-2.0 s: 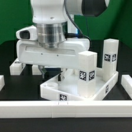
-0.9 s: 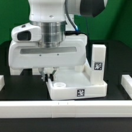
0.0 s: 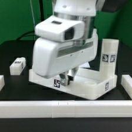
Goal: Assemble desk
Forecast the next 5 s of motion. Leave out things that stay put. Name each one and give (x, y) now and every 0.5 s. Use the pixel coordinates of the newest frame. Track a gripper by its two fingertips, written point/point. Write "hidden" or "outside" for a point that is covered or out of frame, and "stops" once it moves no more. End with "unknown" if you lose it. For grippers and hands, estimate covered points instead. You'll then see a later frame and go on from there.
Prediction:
white desk top with two legs: (73, 78) (67, 79) (72, 81) (82, 83) (86, 84) (89, 85) (91, 86) stops
gripper: (65, 84)/(67, 84) (67, 83)/(68, 82) (100, 94)/(100, 93) (99, 94)/(98, 93) (108, 97)/(108, 96) (108, 98)/(105, 95) (109, 102)/(103, 92) (103, 89)/(99, 80) (87, 63)/(93, 58) (40, 50)/(60, 47) (15, 47)/(42, 46)

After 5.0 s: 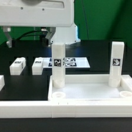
white desk leg: (38, 66) (38, 66) (38, 66) (38, 66) (38, 66) (38, 66) (38, 66) (38, 66) (38, 66) (41, 66) (41, 62)
gripper: (15, 47)/(42, 46) outside/(11, 48) outside/(9, 51) (9, 55)/(26, 53) (16, 58)/(32, 56) (17, 58)/(34, 57) (24, 62)/(40, 62) (29, 63)/(45, 63) (30, 66)/(46, 66) (34, 66)/(41, 66) (34, 66)/(41, 66)

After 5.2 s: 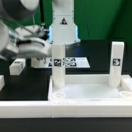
white desk leg: (40, 60) (38, 47) (56, 43) (74, 40) (92, 36) (105, 40) (119, 46) (128, 54) (130, 61) (129, 66) (130, 68)
gripper: (32, 59)/(39, 59) (28, 42)/(35, 41) (52, 19)/(61, 18) (67, 21)/(78, 20) (88, 11)/(100, 8) (105, 18)/(118, 16) (115, 22)/(128, 20) (130, 28)/outside (130, 37)/outside (129, 43)/outside (130, 44)/outside

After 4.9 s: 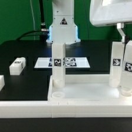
white desk leg: (130, 68) (129, 69) (128, 71) (127, 72) (129, 72) stops
gripper: (130, 44)/outside (131, 49)/outside outside (123, 48)/outside (126, 49)/outside (117, 50)/outside (117, 50)/outside (106, 49)/outside (110, 33)/outside (115, 53)/outside (119, 61)/outside

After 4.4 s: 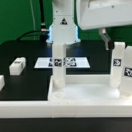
gripper: (114, 50)/outside (119, 60)/outside (124, 60)/outside (126, 60)/(131, 62) outside (125, 61)/outside (121, 63)/outside (126, 63)/outside (125, 62)/outside (126, 63)/(129, 64) (119, 62)/outside

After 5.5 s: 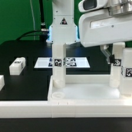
white desk leg: (128, 73) (128, 73) (127, 73) (125, 74) (128, 74) (128, 74) (127, 74) (127, 75) (128, 75) stops
gripper: (115, 62)/outside (121, 63)/outside (121, 62)/outside (123, 62)/(128, 64) (122, 62)/outside (114, 63)/outside (120, 66)/outside (124, 64)/outside (130, 65)/outside (117, 66)/outside (117, 63)/outside

